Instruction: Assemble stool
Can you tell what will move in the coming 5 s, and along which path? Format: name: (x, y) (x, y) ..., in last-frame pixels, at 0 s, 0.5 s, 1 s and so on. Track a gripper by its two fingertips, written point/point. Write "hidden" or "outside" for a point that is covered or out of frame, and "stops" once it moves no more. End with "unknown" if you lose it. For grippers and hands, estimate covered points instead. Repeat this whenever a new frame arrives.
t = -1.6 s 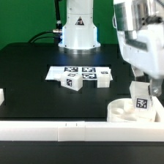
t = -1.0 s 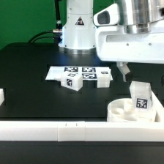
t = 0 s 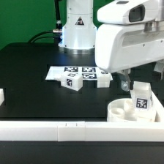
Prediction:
white stool leg: (142, 99) (143, 99) (145, 99) (148, 100) (149, 100) (149, 99) (152, 99) (152, 100) (151, 98) stops
round white stool seat: (131, 114) (131, 114) (131, 114) (131, 114) (131, 114) (131, 114) (131, 112) (130, 109) (128, 111) stops
gripper: (131, 89)/(154, 81) (138, 100)/(149, 89) (140, 99)/(148, 93) (139, 97)/(155, 96) (140, 96)/(157, 97) (147, 93)/(159, 98) (155, 92)/(159, 99) (159, 93)/(158, 99) (148, 82)/outside (142, 83)/outside (138, 86)/outside

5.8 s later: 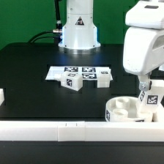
white stool leg: (151, 98) (151, 98) (149, 98) (145, 99) (140, 100) (134, 101) (119, 100) (117, 98) (116, 100) stops
gripper: (147, 89)/(159, 80) (155, 101)/(149, 88) (148, 98)/(149, 92) (141, 95)/(152, 93) (133, 95)/(150, 97) (127, 95)/(145, 101) (115, 95)/(125, 104) (114, 91)/(119, 101) (113, 81)/(123, 97) (110, 68)/(122, 83) (112, 59)/(135, 71)

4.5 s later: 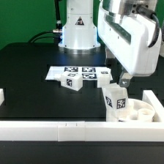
gripper: (110, 68)/(122, 83) (112, 59)/(135, 71) (107, 61)/(136, 69) (103, 58)/(132, 62) (96, 60)/(125, 62) (87, 59)/(114, 61) (84, 61)/(109, 64) (94, 58)/(120, 60) (92, 68)/(116, 70) (93, 69)/(116, 71) (92, 73)/(113, 76)

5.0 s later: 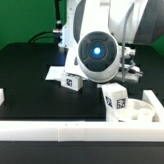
white stool leg: (104, 78) (102, 77) (105, 64) (113, 55) (123, 54) (140, 52) (138, 56) (127, 62) (135, 65) (149, 71) (144, 83)
gripper: (92, 73)/(113, 76) (93, 73)/(111, 76) (103, 60)/(115, 62) (105, 58)/(118, 59) (114, 53)/(128, 53) (137, 54)/(152, 53) (131, 58)/(147, 57) (117, 62)/(133, 61) (127, 72)/(144, 69) (140, 71)/(157, 69) (135, 85)/(151, 84)

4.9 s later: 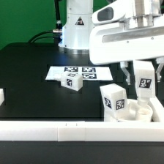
white stool leg: (115, 101) (115, 101) (116, 100) (112, 100) stops
round white stool seat: (128, 114) (129, 114) (127, 113) (125, 113) stops
white stool leg: (145, 82) (144, 89) (145, 94) (142, 96) (137, 95) (137, 95) (138, 95) stops
gripper: (135, 83)/(152, 81) (135, 90)/(152, 89) (136, 96)/(152, 95) (133, 98)/(150, 97) (128, 98)/(153, 96) (121, 74)/(155, 71) (126, 77)/(158, 72) (127, 79)/(156, 71) (123, 87)/(141, 76) (134, 84)/(147, 73) (133, 94)/(145, 82)

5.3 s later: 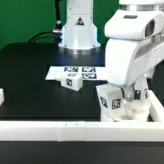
white stool leg: (111, 101) (110, 101) (112, 101) (114, 100) (116, 100) (117, 100) stops
round white stool seat: (125, 113) (125, 114) (127, 114) (129, 114) (131, 114) stops
white stool leg: (138, 95) (139, 96) (142, 96) (146, 97) (149, 98) (151, 98) (153, 98) stops
gripper: (132, 99)/(145, 87) (133, 95)/(144, 91) (134, 95)/(151, 94) (140, 93)/(156, 96) (145, 93)/(156, 98) (153, 91)/(157, 98) (144, 79)/outside (140, 82)/outside (143, 84)/outside (151, 88)/(162, 79) (159, 101)/(155, 89)

